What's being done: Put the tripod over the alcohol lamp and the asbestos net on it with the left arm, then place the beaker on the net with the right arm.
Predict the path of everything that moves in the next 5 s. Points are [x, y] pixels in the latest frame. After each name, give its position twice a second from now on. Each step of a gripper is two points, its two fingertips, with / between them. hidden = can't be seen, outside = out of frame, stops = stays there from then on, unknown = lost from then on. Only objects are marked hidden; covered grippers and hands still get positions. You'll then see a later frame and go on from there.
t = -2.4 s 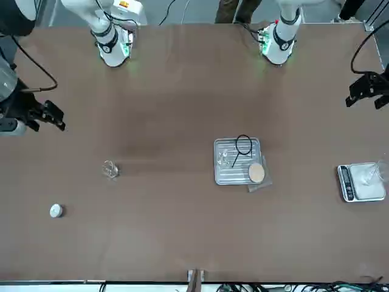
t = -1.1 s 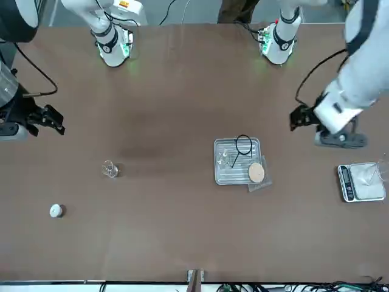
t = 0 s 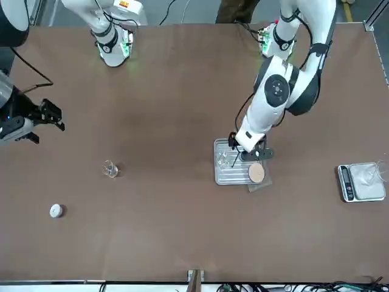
glass alcohol lamp: [224, 159] [224, 159] [224, 159] [224, 159] [224, 159] [224, 159] [224, 159] [224, 159] [223, 159] [215, 158] [199, 148]
left gripper: [64, 130]/[38, 143] [66, 127]/[42, 145] [60, 127]/[36, 150] [51, 131]/[32, 160] [58, 142]/[47, 173] [63, 145]/[57, 174] [74, 151]/[68, 177] [85, 157]/[79, 181] [92, 163]/[86, 185] [97, 164]/[90, 187] [103, 160]/[99, 183]
right gripper: [232, 149]/[249, 151] [221, 153]/[236, 155] [217, 153]/[233, 155] [215, 153]/[230, 156] [215, 155]/[230, 157] [216, 155]/[230, 158] [216, 156]/[230, 158] [216, 156]/[230, 159] [216, 158]/[228, 160] [208, 156]/[221, 159] [192, 145]/[205, 148]

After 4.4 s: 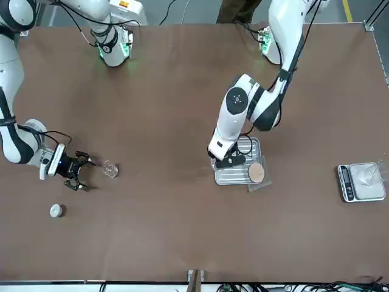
glass alcohol lamp: [218, 160] [203, 150] [181, 137] stops
left gripper: [95, 165]/[88, 187] [103, 161]/[98, 184] [105, 158]/[101, 181] [107, 159]/[102, 183] [107, 159]/[103, 183] [108, 159]/[103, 184] [109, 159]/[105, 184] [110, 159]/[106, 183] [111, 159]/[106, 182] stops
right gripper: [211, 158]/[224, 161] [196, 148]/[209, 151] [174, 135]/[187, 137] [176, 137]/[189, 138] [176, 137]/[190, 139] [174, 137]/[190, 139] [177, 139]/[192, 142] [218, 156]/[232, 159] [234, 149]/[243, 149] [247, 143]/[252, 141] [246, 144]/[251, 142]

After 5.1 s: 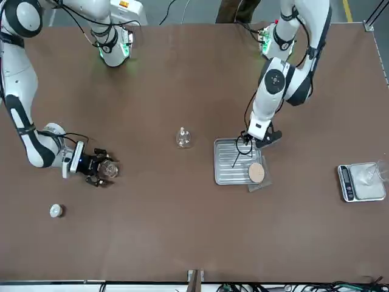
black wire tripod: [243, 150] [243, 150] [243, 150] [243, 150] [242, 150] [232, 152] [204, 149] [188, 135] [185, 127] [184, 130] [184, 134]
right gripper: [246, 144]/[251, 142] [247, 144]/[251, 142] [249, 145]/[252, 143] [250, 145]/[252, 143] [249, 146]/[251, 144] [239, 146]/[240, 144] [209, 141]/[210, 139] [189, 125]/[191, 123] [184, 118]/[186, 117] [182, 122]/[184, 121] [182, 126]/[183, 125]

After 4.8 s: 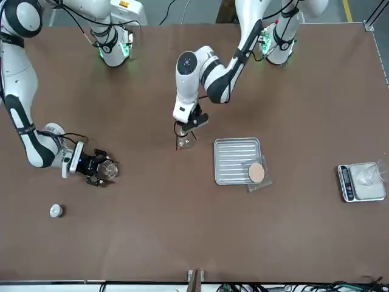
right gripper: [182, 126]/[184, 125] [182, 127]/[183, 126] [181, 128]/[183, 127] [181, 129]/[183, 128] [181, 130]/[184, 128] [179, 130]/[185, 128] [179, 131]/[185, 128] [179, 132]/[186, 129] [181, 132]/[187, 129] [201, 137]/[206, 133] [247, 155]/[250, 149]

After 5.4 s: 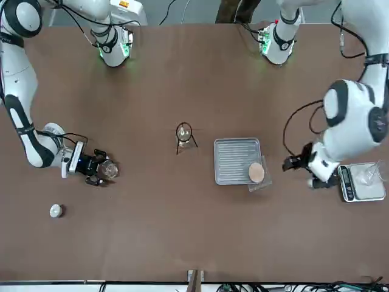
right gripper: [283, 170]/[284, 162] [281, 175]/[283, 169] [280, 178]/[280, 175] [275, 181]/[275, 177] [274, 180]/[274, 177] [271, 181]/[271, 177] [269, 181]/[269, 177] [267, 181]/[267, 177] [265, 181]/[265, 179] stops

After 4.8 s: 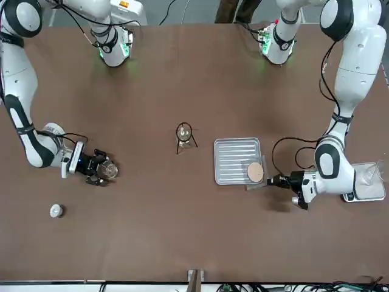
asbestos net with beige disc: [256, 173] [256, 174] [255, 174] [238, 163] [218, 146] [205, 127] [188, 115] [184, 117] [183, 123] [184, 127] [184, 128]
right gripper: [267, 182]/[267, 181] [268, 183]/[268, 181] [268, 183]/[268, 181] [252, 174]/[252, 172] [230, 158]/[231, 156] [215, 140]/[216, 138] [198, 128]/[198, 126] [193, 129]/[194, 127] [192, 134]/[193, 132] [192, 138]/[193, 137] [193, 139]/[194, 137]

